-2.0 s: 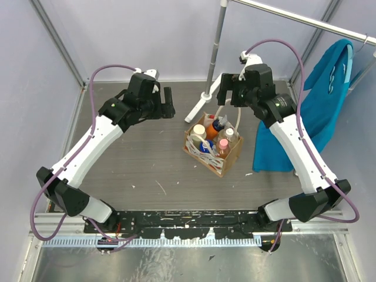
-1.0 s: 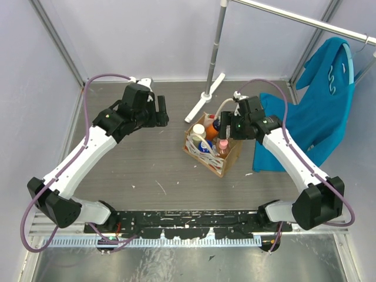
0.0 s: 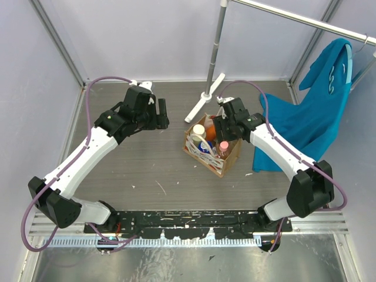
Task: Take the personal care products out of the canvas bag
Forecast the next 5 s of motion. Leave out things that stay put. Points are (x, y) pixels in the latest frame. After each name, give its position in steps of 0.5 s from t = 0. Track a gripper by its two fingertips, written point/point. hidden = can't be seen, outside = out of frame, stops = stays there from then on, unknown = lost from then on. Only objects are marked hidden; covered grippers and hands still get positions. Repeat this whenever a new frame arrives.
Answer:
clear amber bottle with white cap: (228, 141) (228, 135) (228, 126) (202, 107) (184, 137) (174, 164) (171, 170) (169, 175) stops
robot's left gripper: (150, 122)/(168, 121) (150, 122)/(168, 121) (149, 123)/(167, 123) (146, 122)/(165, 121) (123, 119)/(143, 116) (115, 118)/(136, 113) (117, 118)/(138, 113) (136, 116)/(154, 114) (183, 119)/(198, 123) (199, 132)/(208, 135) (192, 129)/(205, 133)
robot's right gripper: (219, 139)/(233, 136) (221, 133)/(234, 129) (221, 123)/(234, 119) (200, 100)/(214, 93) (178, 125)/(189, 115) (169, 155)/(178, 146) (164, 171)/(175, 160) (177, 136)/(197, 125) (211, 120)/(232, 117) (218, 119)/(241, 116) (220, 120)/(242, 118)

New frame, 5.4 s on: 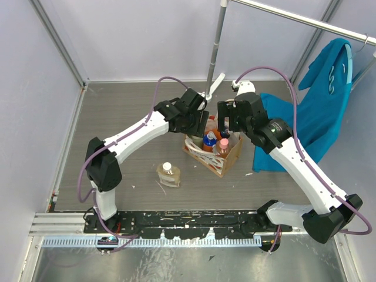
pale green bottle with cream cap: (197, 139) (197, 139) (197, 136) (196, 124) (172, 116) (154, 134) (156, 140) stops
peach bottle with pink cap: (222, 153) (222, 153) (222, 153) (222, 153) (222, 153) (222, 153) (223, 150) (222, 151) (224, 146) (232, 125) (240, 131)
orange pump bottle with navy top: (219, 133) (219, 133) (219, 133) (219, 138) (214, 142) (214, 142) (214, 142) (214, 142) (214, 142) stops
robot's left gripper: (189, 132)/(203, 136) (191, 132)/(205, 135) (193, 130)/(202, 132) (192, 108)/(202, 111) (162, 96)/(174, 98) (148, 121)/(159, 122) (151, 130)/(161, 131) (151, 131)/(161, 131) (146, 130)/(163, 129) (164, 100)/(182, 102) (202, 128)/(215, 135)
robot's right gripper: (220, 121)/(242, 118) (220, 120)/(242, 118) (220, 121)/(242, 118) (217, 129)/(238, 126) (215, 139)/(231, 136) (220, 142)/(227, 140) (222, 139)/(230, 137) (218, 142)/(228, 140) (221, 142)/(229, 141) (236, 100)/(245, 99) (256, 95)/(265, 95)

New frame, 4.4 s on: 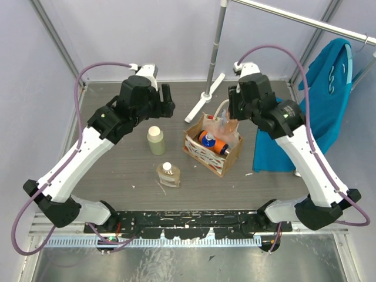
peach bottle with pink cap: (231, 123) (238, 130) (246, 136) (251, 141) stops
orange pump bottle with bright blue top: (207, 140) hidden hidden hidden hidden (200, 138) hidden hidden hidden hidden (158, 114)
robot's left gripper: (157, 104)/(174, 105) (199, 123)/(213, 130) (206, 135)/(218, 142) (209, 137)/(217, 143) (206, 136)/(213, 142) (208, 121)/(210, 123) (201, 128)/(212, 137) (200, 143)/(212, 153) (200, 141)/(209, 149) (187, 92)/(200, 100) (149, 105)/(161, 108)
robot's right gripper: (231, 108)/(240, 107) (254, 92)/(263, 92) (256, 118)/(264, 119) (252, 125)/(260, 125) (252, 125)/(259, 126) (244, 125)/(262, 127) (243, 123)/(263, 126) (244, 123)/(263, 125) (244, 120)/(264, 122) (213, 118)/(232, 114) (207, 138)/(224, 133)

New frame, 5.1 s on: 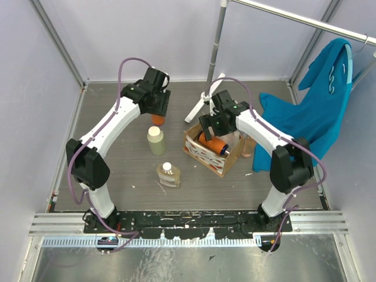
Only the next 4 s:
orange pump bottle with bright blue top: (158, 114) (161, 120) (162, 123) (164, 127) stops
orange pump bottle with navy top: (214, 144) (215, 142) (216, 140) (217, 138) (218, 131) (215, 118) (198, 89) (188, 113) (182, 129)
robot's left gripper: (151, 110)/(163, 113) (154, 118)/(166, 119) (156, 128)/(168, 128) (156, 127)/(169, 127) (153, 118)/(168, 118) (151, 112)/(166, 111) (149, 117)/(164, 116) (144, 124)/(159, 122) (144, 124)/(159, 122)
robot's right gripper: (207, 140)/(223, 134) (209, 148)/(224, 140) (209, 160)/(222, 151) (212, 158)/(223, 151) (213, 133)/(226, 128) (212, 120)/(226, 116) (198, 84)/(212, 80) (182, 113)/(194, 109) (177, 126)/(188, 122)

